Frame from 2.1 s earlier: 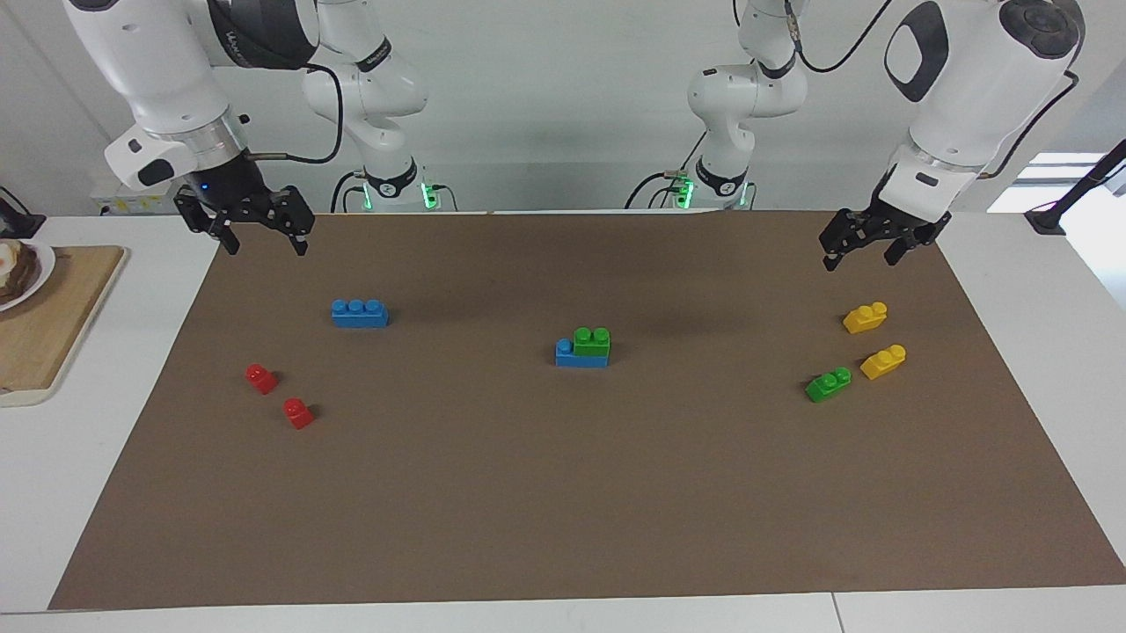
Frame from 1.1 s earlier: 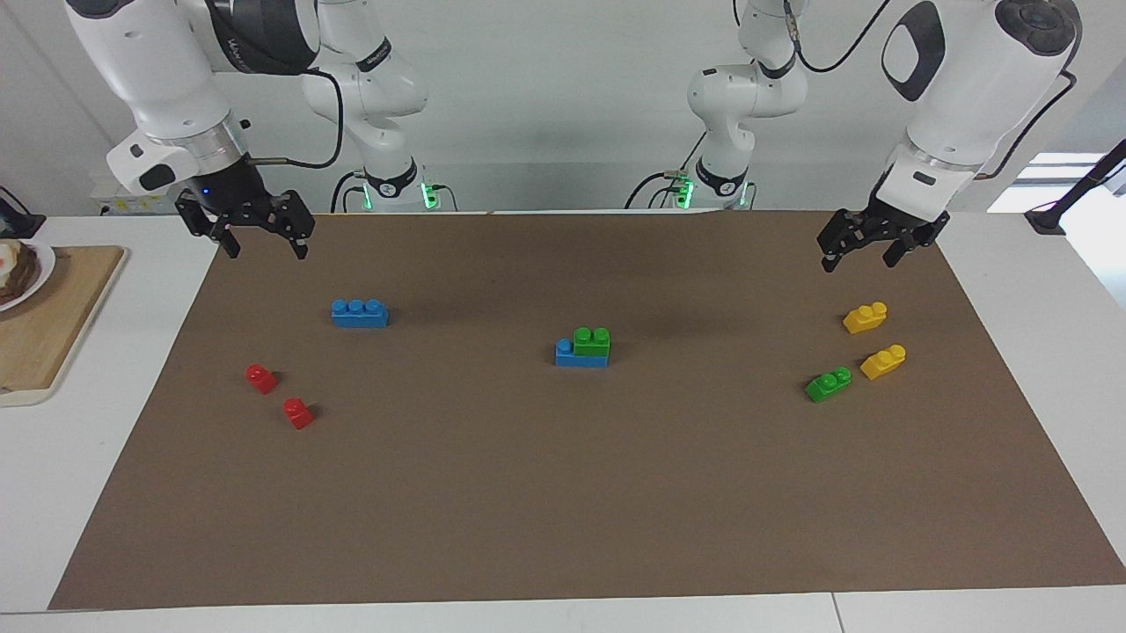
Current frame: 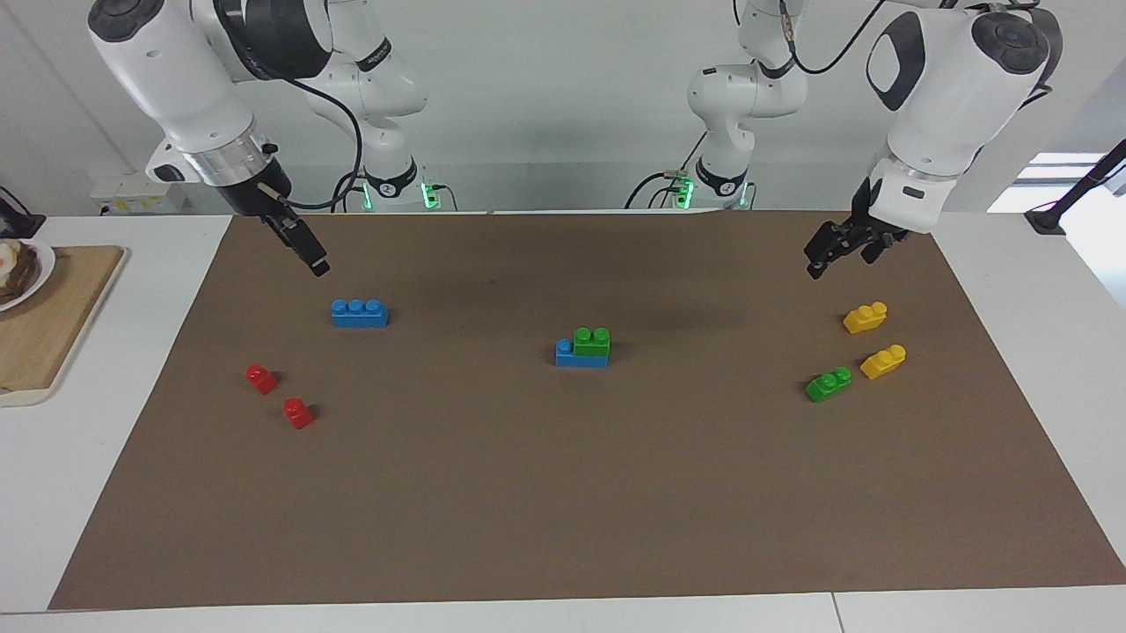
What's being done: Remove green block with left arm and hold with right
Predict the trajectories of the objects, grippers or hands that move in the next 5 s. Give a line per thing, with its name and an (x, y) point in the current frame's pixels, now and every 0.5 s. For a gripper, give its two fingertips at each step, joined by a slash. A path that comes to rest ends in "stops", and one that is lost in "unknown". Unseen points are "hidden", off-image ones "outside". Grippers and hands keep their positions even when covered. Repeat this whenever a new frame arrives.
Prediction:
robot's left gripper: (818, 273)/(867, 259) (796, 277)/(836, 254) (739, 291)/(760, 256) (696, 306)/(702, 267) (659, 326)/(656, 285) (638, 331)/(631, 290) (621, 346)/(612, 306) (612, 351)/(604, 310) (604, 354)/(597, 314) (608, 359)/(597, 319) (602, 360)/(591, 321)
robot's right gripper: (291, 241)/(322, 271) (377, 250)/(389, 286) (444, 289)/(448, 330) (494, 294)/(497, 336) (536, 305)/(536, 345) (552, 318)/(552, 357) (562, 326)/(562, 364) (561, 333)/(561, 368) (566, 331)/(566, 366) (568, 336)/(568, 363) (566, 345)/(566, 359)

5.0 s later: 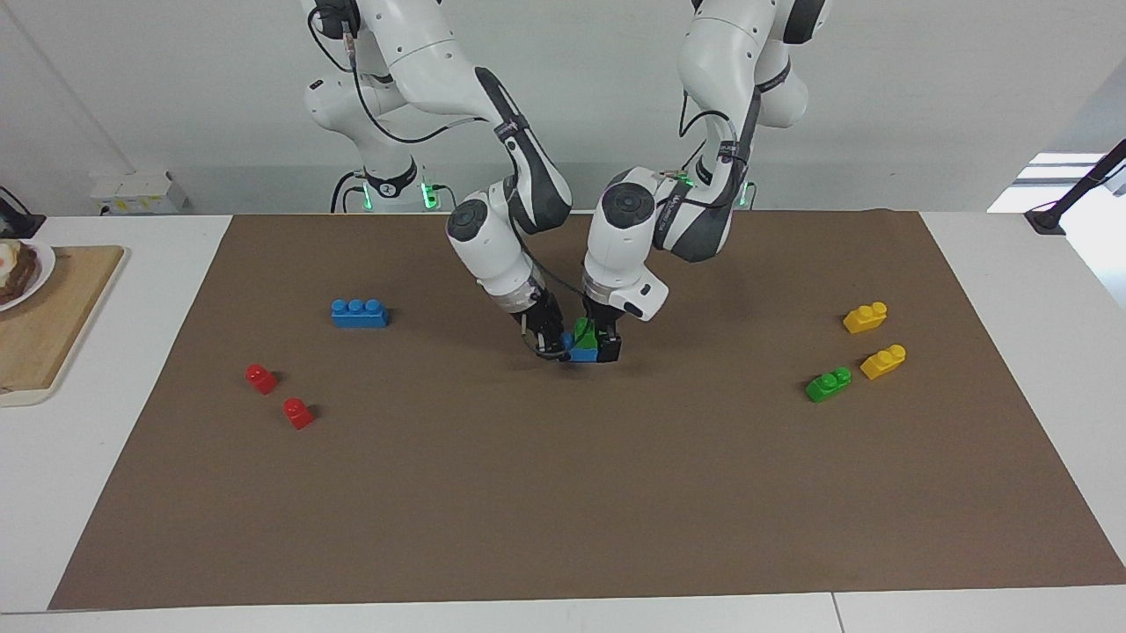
green block: (593, 334) (591, 336) (591, 336) (617, 324) (679, 306) (756, 314) (801, 317) (802, 330) stops
long blue block: (582, 348) (582, 350) (582, 350) (577, 353) (559, 357) (446, 367) (381, 369) (372, 366) stops
robot's left gripper: (602, 361)/(591, 321) (600, 359)/(590, 323) (592, 350)/(589, 334) (616, 337)/(612, 321) (681, 322)/(681, 306) (755, 329)/(761, 314) (796, 323)/(810, 316) (791, 338)/(806, 334) (790, 338)/(805, 334) (786, 340)/(801, 335) (778, 341)/(813, 329)
robot's right gripper: (566, 345)/(566, 360) (567, 346)/(566, 359) (567, 346)/(566, 360) (566, 348)/(565, 361) (543, 355)/(541, 370) (416, 368)/(412, 385) (364, 363)/(359, 379) (354, 364)/(349, 379) (362, 361)/(359, 375) (360, 361)/(358, 375) (352, 350)/(348, 382)

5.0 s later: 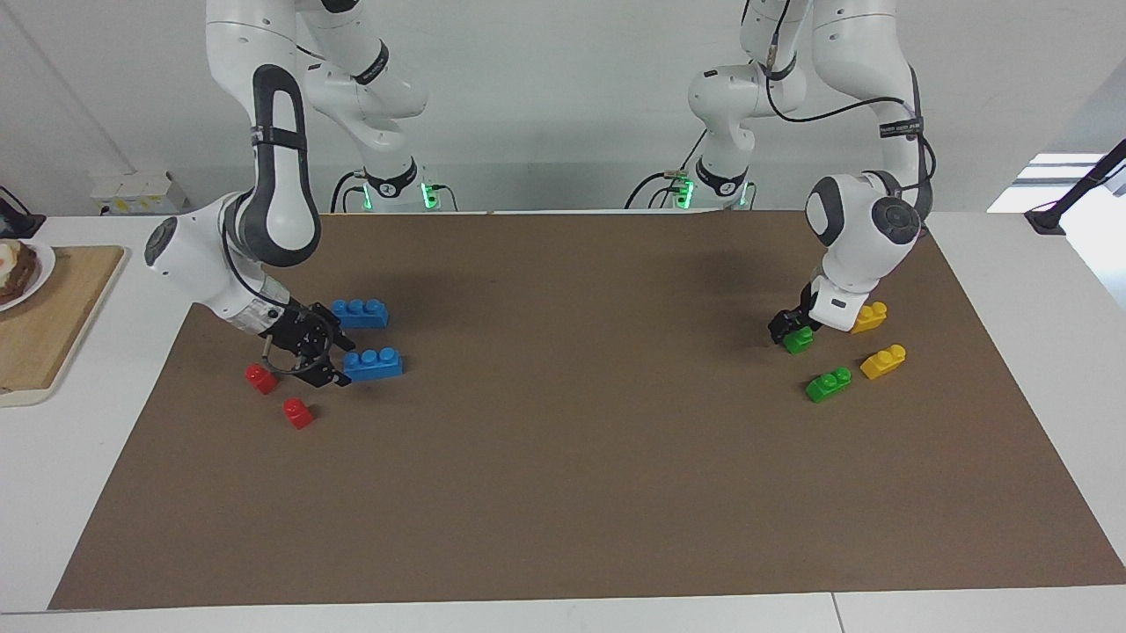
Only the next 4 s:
robot's left gripper: (778, 341)/(812, 329) (789, 333)/(829, 320) (814, 290)/(857, 277) (832, 244)/(880, 234) (840, 219)/(893, 215) (843, 231)/(897, 227) stops
robot's right gripper: (352, 350)/(348, 383) (335, 335)/(329, 374) (296, 300)/(303, 337) (255, 277)/(295, 297) (236, 247)/(296, 255) (232, 228)/(293, 236) stops

